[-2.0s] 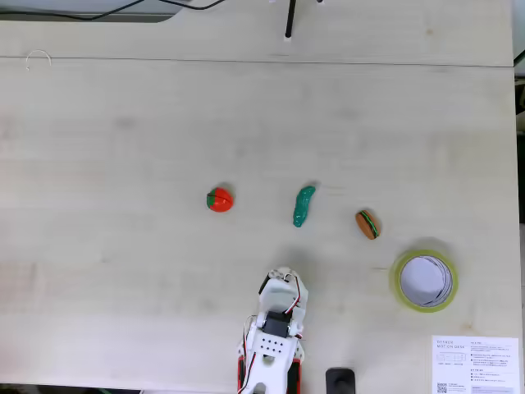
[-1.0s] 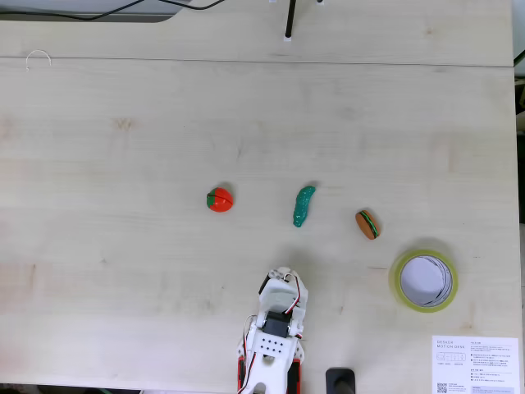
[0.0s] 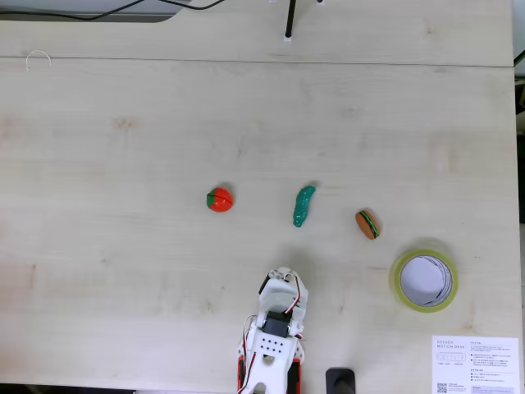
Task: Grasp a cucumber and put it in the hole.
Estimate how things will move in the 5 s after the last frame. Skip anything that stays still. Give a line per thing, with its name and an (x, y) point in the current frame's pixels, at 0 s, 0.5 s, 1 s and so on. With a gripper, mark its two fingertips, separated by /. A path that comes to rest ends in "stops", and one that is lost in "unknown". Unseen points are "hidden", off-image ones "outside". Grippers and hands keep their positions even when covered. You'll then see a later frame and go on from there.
green toy cucumber: (304, 206) (304, 206) (304, 206) (304, 206) (304, 206) (304, 206) (304, 206) (306, 207) (310, 208) (313, 210) (317, 207)
gripper: (294, 276)/(294, 276) (300, 261)/(300, 261) (306, 246)/(303, 244) (307, 220)/(291, 210) (307, 216)/(284, 200) (316, 215)/(290, 194) (318, 216)/(288, 201) (317, 218)/(288, 205) (318, 213)/(296, 203) (319, 212)/(310, 207) (320, 210)/(313, 207)

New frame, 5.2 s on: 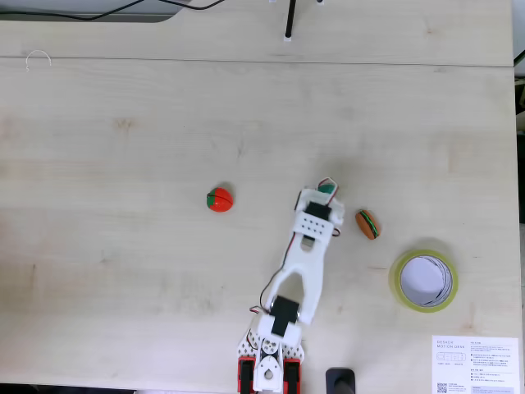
green toy cucumber: (319, 204) (366, 215) (420, 242) (445, 266) (429, 276) (424, 277) stops
gripper: (325, 205)/(318, 201) (374, 206)/(368, 201) (426, 246)/(422, 239) (447, 273)/(444, 266) (443, 277)/(438, 261) (445, 276)/(430, 234) (439, 274)/(423, 231) (382, 255)/(358, 222) (337, 256)/(313, 236) (323, 268)/(303, 253) (306, 276)/(295, 268)

